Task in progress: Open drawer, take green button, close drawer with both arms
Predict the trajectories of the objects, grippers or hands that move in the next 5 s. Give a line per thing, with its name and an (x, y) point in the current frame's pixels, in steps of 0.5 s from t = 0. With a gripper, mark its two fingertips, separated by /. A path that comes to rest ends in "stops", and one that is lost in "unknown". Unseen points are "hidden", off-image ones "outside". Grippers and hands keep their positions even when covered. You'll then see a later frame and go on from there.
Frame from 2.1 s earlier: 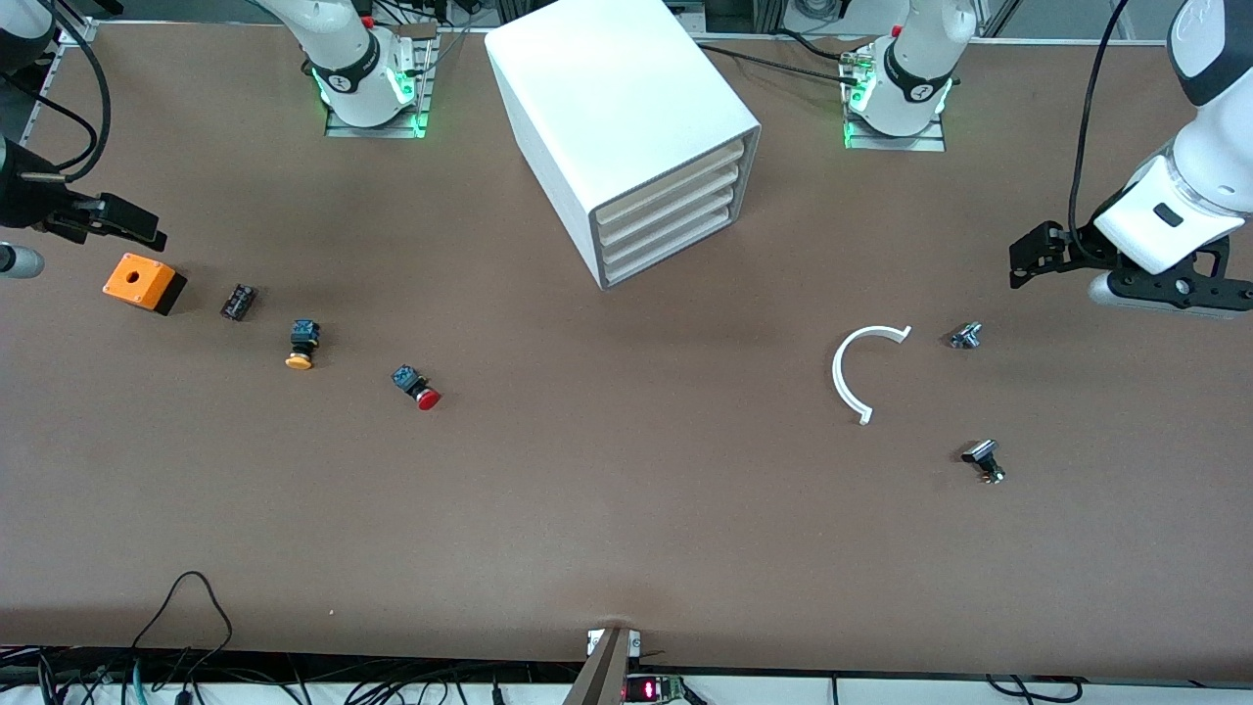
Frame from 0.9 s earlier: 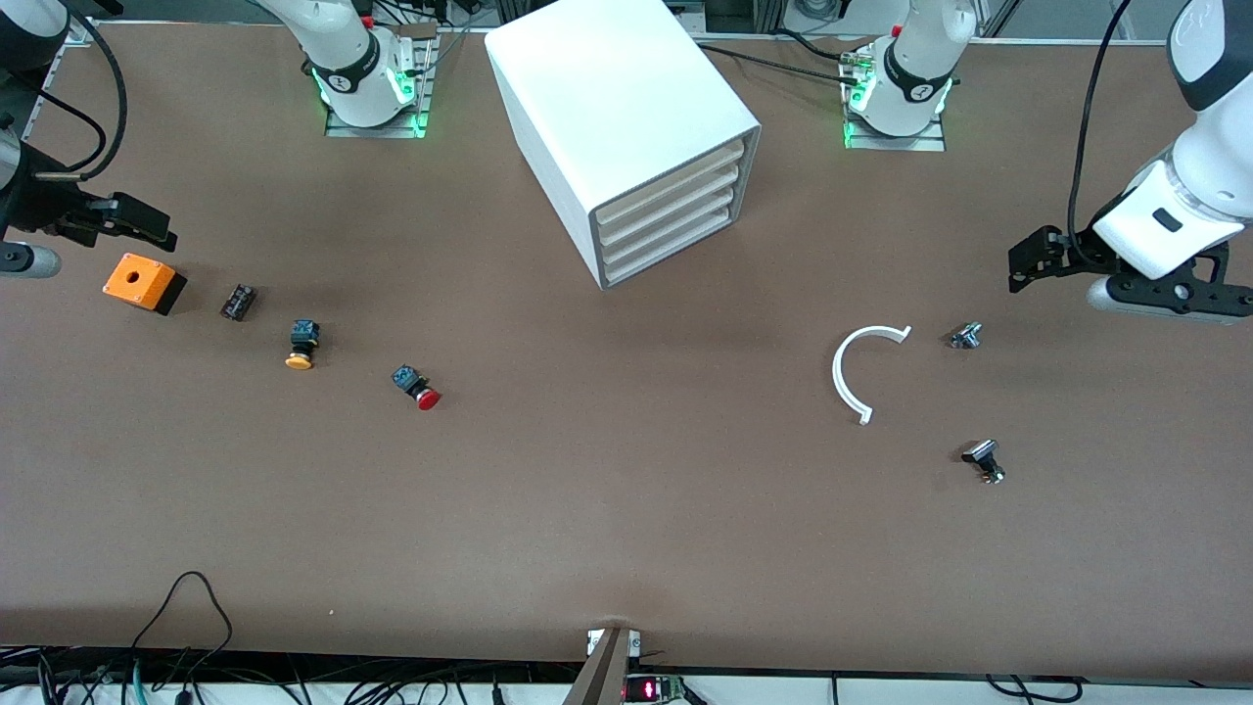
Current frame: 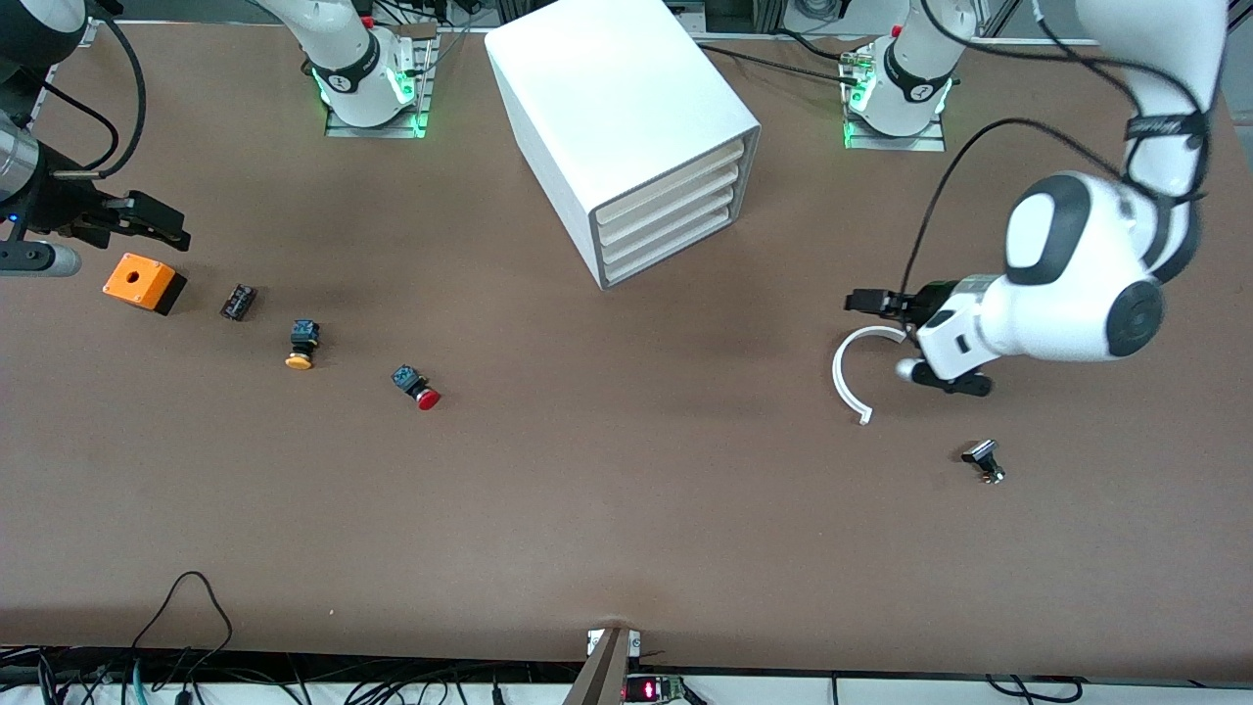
white drawer: (634, 184) (634, 184) (634, 184) (634, 184) (634, 184) (658, 215) (685, 250) (698, 272) stops
green push button: hidden hidden hidden hidden hidden (689, 266) (696, 278) (708, 301) stops
robot's left gripper: (847, 303)/(895, 314) (739, 270)/(776, 280) (701, 234)/(732, 245) (684, 211)/(713, 221) (680, 213)/(706, 222) (699, 242)/(709, 246) (747, 312)/(755, 315) (759, 347)/(786, 353) (841, 383)/(876, 394) (974, 332)/(1030, 359) (1033, 308)/(1103, 325)
robot's right gripper: (109, 241)/(183, 244) (124, 248)/(196, 250) (137, 257)/(209, 258) (145, 269)/(216, 268) (203, 290)/(274, 282) (275, 310)/(347, 293) (398, 323)/(465, 294) (535, 343)/(585, 294) (622, 354)/(639, 295) (676, 324)/(675, 271) (689, 328)/(688, 278)

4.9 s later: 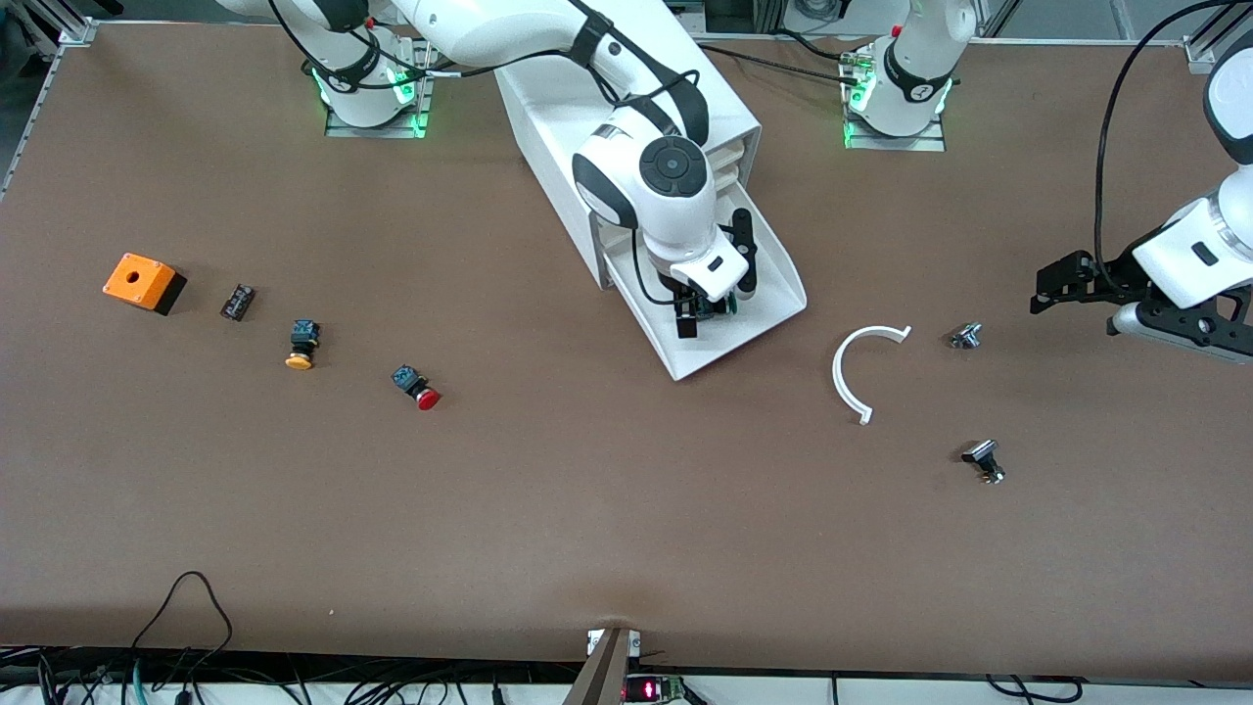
green push button: (711, 305) (711, 305) (711, 305) (711, 305) (715, 305) (726, 302) (660, 330) (575, 364) (458, 401) (386, 416) (366, 416)
robot's left gripper: (1034, 308)/(1104, 327) (1033, 310)/(1106, 320) (1026, 308)/(1101, 317) (1020, 303)/(1096, 312) (1036, 295)/(1117, 306) (1045, 292)/(1125, 301) (1053, 293)/(1134, 301) (1051, 291)/(1131, 299) (1046, 289)/(1126, 298) (1038, 315)/(1116, 324) (993, 328)/(1065, 341)
robot's right gripper: (687, 330)/(686, 279) (698, 317)/(695, 268) (696, 325)/(694, 277) (695, 326)/(694, 285) (694, 323)/(692, 299) (705, 317)/(706, 296) (652, 325)/(659, 303) (543, 361)/(565, 343) (416, 393)/(444, 381) (360, 399)/(388, 394) (350, 400)/(375, 397)

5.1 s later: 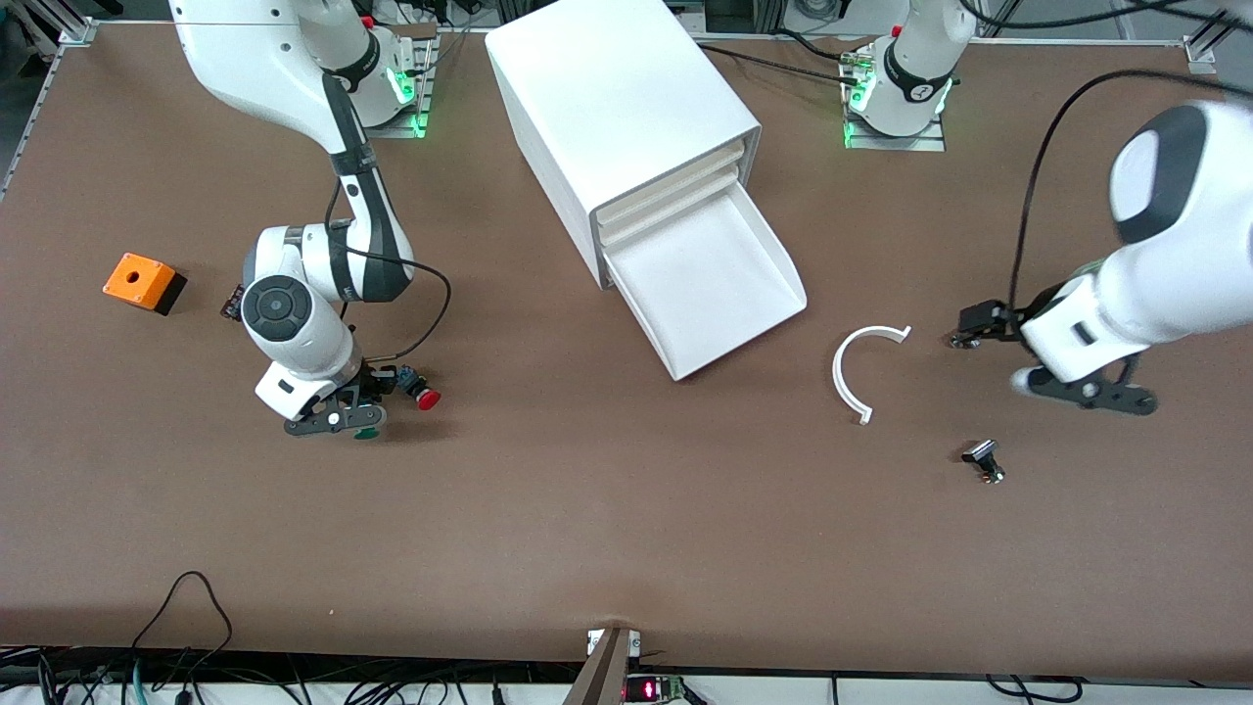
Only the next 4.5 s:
white drawer: (701, 276) (701, 276) (701, 276) (676, 242) (651, 207) (634, 184) stops
green push button: (364, 415) (341, 425) stops
robot's left gripper: (964, 336)/(1033, 350) (848, 382)/(908, 378) (777, 380)/(827, 369) (728, 346)/(777, 335) (685, 282)/(734, 280) (673, 249)/(721, 252) (734, 325)/(785, 316) (878, 342)/(940, 337) (1025, 289)/(1101, 288) (1029, 285)/(1105, 283)
robot's right gripper: (348, 400)/(373, 397) (319, 413)/(344, 408) (327, 410)/(376, 402) (306, 398)/(367, 395) (265, 375)/(330, 378) (121, 330)/(186, 339) (50, 270)/(125, 279) (33, 245)/(113, 258) (34, 227)/(115, 240) (48, 209)/(129, 218)

